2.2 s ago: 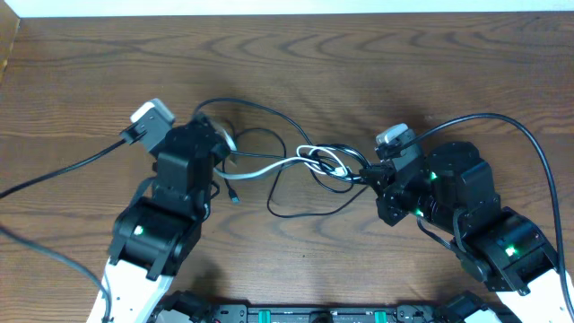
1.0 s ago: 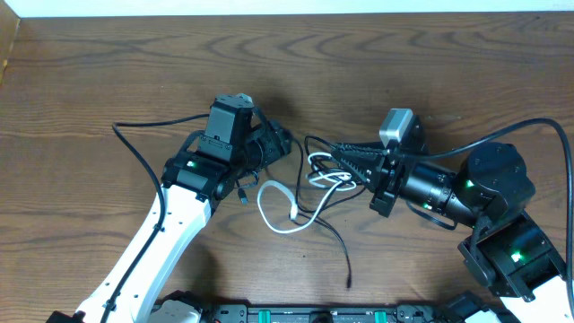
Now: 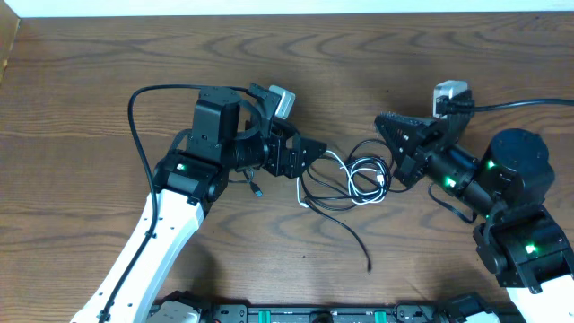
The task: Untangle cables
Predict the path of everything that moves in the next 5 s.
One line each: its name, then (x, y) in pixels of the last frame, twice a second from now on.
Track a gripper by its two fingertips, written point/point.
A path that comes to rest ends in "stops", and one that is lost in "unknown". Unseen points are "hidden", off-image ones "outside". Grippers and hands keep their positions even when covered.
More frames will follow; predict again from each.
black cable: (341, 184) (341, 184) (340, 184) (335, 184) (336, 180) (337, 176) (342, 174) (347, 179) (335, 173) (305, 154) (326, 155)
white cable: (348, 179) (348, 178) (347, 178) (342, 178) (336, 175) (331, 173) (341, 174) (346, 176) (330, 172) (296, 150) (325, 148)
robot's left gripper: (296, 132)/(324, 149) (287, 132)/(318, 146) (286, 132)/(318, 146) (286, 135)/(317, 148) (285, 137)/(317, 149) (269, 128)/(301, 138) (294, 125)/(313, 151) (329, 156)/(345, 175) (309, 139)/(310, 140) (289, 118)/(291, 118) (323, 125)/(324, 125)
robot's right gripper: (379, 121)/(379, 121) (388, 185)/(407, 196) (386, 188)/(408, 205) (369, 188)/(387, 206) (359, 195)/(363, 200) (363, 165)/(363, 165) (370, 159)/(370, 159) (365, 153)/(365, 153) (364, 165)/(364, 165) (368, 167)/(370, 166) (356, 163)/(369, 163)

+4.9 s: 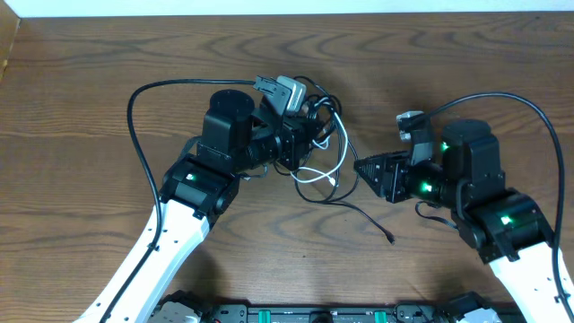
black cable: (325, 154) (332, 157) (334, 161) (333, 161) (332, 161) (330, 162) (320, 163) (312, 162) (315, 154) (320, 145) (325, 146)
white cable: (323, 148) (331, 151) (332, 162) (329, 163) (326, 164) (321, 165) (311, 163) (307, 160) (311, 160) (317, 161) (319, 163)
robot's left gripper: (321, 123)/(323, 124) (332, 130)/(333, 131) (323, 127)/(324, 128) (319, 123)/(320, 124) (322, 128)/(324, 129) (327, 134)/(328, 136) (327, 135)/(328, 136) (321, 126)/(324, 130) (327, 135)/(328, 137) (338, 148)/(338, 150) (335, 147)/(335, 148)
robot's right gripper: (357, 164)/(370, 162) (347, 165)/(353, 167) (359, 182)/(359, 182) (363, 173)/(364, 173) (350, 150)/(359, 153) (346, 144)/(351, 144) (336, 150)/(336, 150) (339, 172)/(339, 172) (336, 154)/(357, 150) (333, 137)/(339, 137) (341, 134)/(363, 132)

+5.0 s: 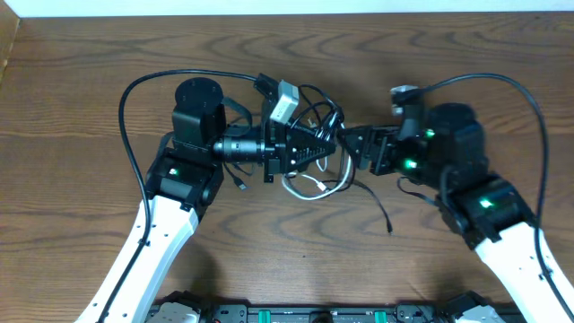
black cable: (325, 146) (328, 153) (317, 166) (326, 168) (328, 168) (327, 167) (325, 165) (323, 165) (308, 156) (318, 172) (337, 179)
white cable: (319, 163) (321, 164) (317, 163) (326, 161) (326, 161) (324, 157) (318, 149) (320, 151) (267, 134) (291, 149) (319, 154)
robot's left gripper: (335, 147)/(335, 148) (336, 148)/(336, 150) (336, 146)/(336, 152) (336, 137)/(337, 154) (331, 125)/(337, 141) (323, 111)/(328, 118) (294, 106)/(295, 107) (288, 108)/(290, 109) (262, 93)/(264, 93) (296, 115)/(297, 116) (331, 124)/(332, 126)
robot's right gripper: (341, 134)/(363, 132) (331, 132)/(349, 126) (336, 140)/(336, 140) (347, 141)/(347, 141) (349, 142)/(349, 142) (350, 144)/(350, 144) (350, 145)/(350, 145) (354, 153)/(354, 153) (371, 164)/(375, 164) (354, 159)/(372, 153) (330, 149)/(348, 139)

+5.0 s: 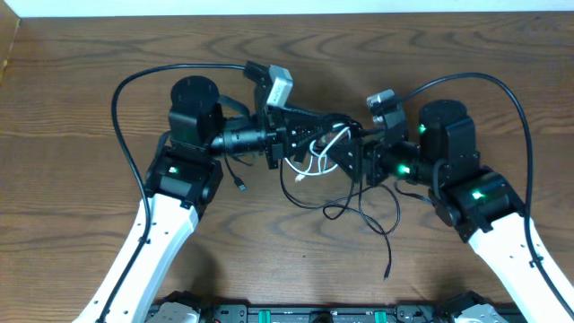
black cable: (337, 179) (335, 188) (341, 181) (346, 181) (345, 190) (345, 193) (346, 195) (346, 194) (345, 190) (344, 186) (343, 183)
white cable: (319, 154) (330, 159) (352, 162) (351, 153) (342, 166) (338, 171) (339, 171) (340, 169) (342, 164) stops
robot's left gripper: (331, 124)/(332, 126) (338, 129)/(339, 131) (295, 98)/(296, 99) (290, 112)/(297, 133) (326, 147)/(327, 163) (332, 163)/(331, 165) (339, 169)/(336, 181) (345, 162)/(346, 172) (344, 155)/(346, 160) (335, 143)/(339, 153) (307, 115)/(326, 131)
robot's right gripper: (330, 149)/(348, 139) (353, 139)/(353, 139) (378, 149)/(378, 149) (369, 144)/(369, 144) (355, 153)/(355, 153) (353, 155)/(353, 155) (353, 156)/(353, 156) (355, 155)/(355, 155) stops

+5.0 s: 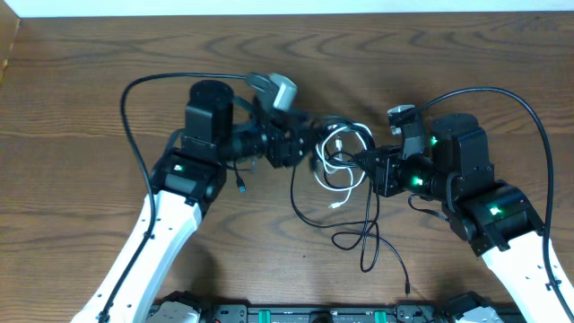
black cable: (343, 183) (343, 182) (344, 184) (345, 188) (345, 188) (344, 188) (343, 188) (342, 189) (340, 191) (334, 192) (337, 195)
white cable: (343, 161) (343, 161) (343, 161) (343, 169) (343, 167) (341, 167) (338, 168) (336, 169) (330, 172) (325, 179) (328, 181)
robot's left gripper: (307, 115)/(326, 131) (268, 109)/(305, 121) (291, 136)/(334, 161) (275, 111)/(324, 130) (281, 115)/(329, 135) (305, 134)/(307, 135) (281, 128)/(309, 140) (281, 127)/(316, 143) (267, 118)/(304, 131) (233, 108)/(270, 118) (286, 131)/(303, 154)
robot's right gripper: (358, 157)/(358, 157) (359, 158)/(359, 158) (359, 160)/(359, 160) (359, 168)/(359, 168) (359, 168)/(359, 168) (360, 165)/(360, 165) (360, 165)/(360, 165) (357, 164)/(357, 164) (346, 174)/(346, 174) (344, 183)/(344, 183) (342, 174)/(342, 174)

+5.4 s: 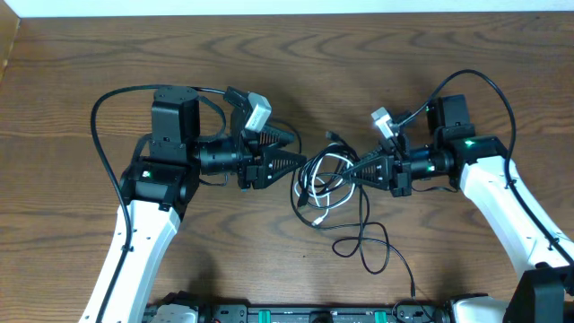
white cable: (329, 183) (332, 172) (333, 169) stops
robot's left gripper: (296, 141)/(305, 161) (300, 147)/(306, 168) (293, 151)/(301, 163) (297, 158)/(307, 172) (288, 151)/(301, 163) (292, 143)/(305, 155) (308, 152)/(319, 166) (311, 149)/(322, 163) (310, 143)/(321, 157) (293, 131)/(306, 143) (301, 147)/(313, 158)

